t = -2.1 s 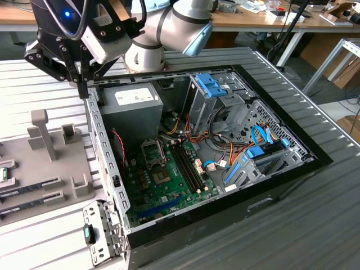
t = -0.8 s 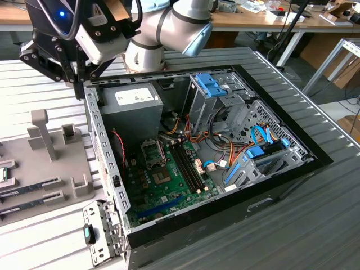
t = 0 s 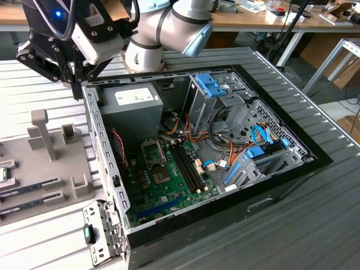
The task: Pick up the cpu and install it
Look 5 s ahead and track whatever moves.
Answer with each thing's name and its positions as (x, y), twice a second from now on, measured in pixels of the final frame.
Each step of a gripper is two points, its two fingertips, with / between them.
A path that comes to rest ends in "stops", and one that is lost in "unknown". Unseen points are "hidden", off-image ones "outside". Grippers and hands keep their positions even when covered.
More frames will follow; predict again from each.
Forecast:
gripper: (78, 95)/(78, 95) (77, 95)/(76, 95) (74, 96)/(74, 96) (73, 96)/(73, 96) (72, 96)/(71, 96) (63, 97)/(63, 97) (62, 97)/(61, 97) (60, 97)/(60, 97) (59, 98)/(58, 98) (57, 98)/(57, 98) (56, 98)/(55, 98)

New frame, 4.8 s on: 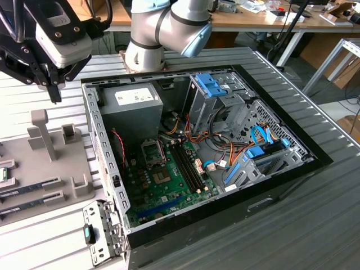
gripper: (56, 98)/(56, 98) (54, 98)/(54, 98) (52, 98)/(52, 99) (49, 99)/(49, 99) (47, 99)/(47, 99) (45, 99)/(45, 99) (43, 100)/(42, 100) (40, 100)/(39, 100) (38, 100)/(37, 100) (36, 101)/(35, 101) (34, 101)/(33, 101)

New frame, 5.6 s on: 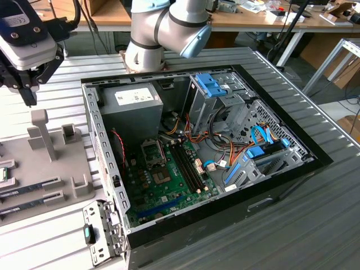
gripper: (31, 101)/(31, 101) (30, 101)/(29, 101) (28, 102)/(28, 102) (27, 102)/(27, 102) (27, 102)/(26, 102) (26, 102)/(26, 102) (25, 102)/(25, 102) (24, 102)/(24, 102) (23, 102)/(22, 102) (21, 103)/(21, 103) (18, 103)/(17, 103)

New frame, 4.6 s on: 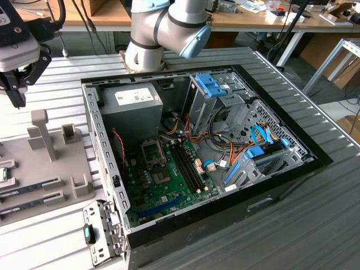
gripper: (20, 103)/(20, 103) (17, 103)/(17, 103) (14, 104)/(14, 104) (12, 104)/(11, 104) (9, 104)/(9, 104) (7, 105)/(6, 105) (4, 105)/(3, 105) (1, 105)/(1, 105) outside outside outside

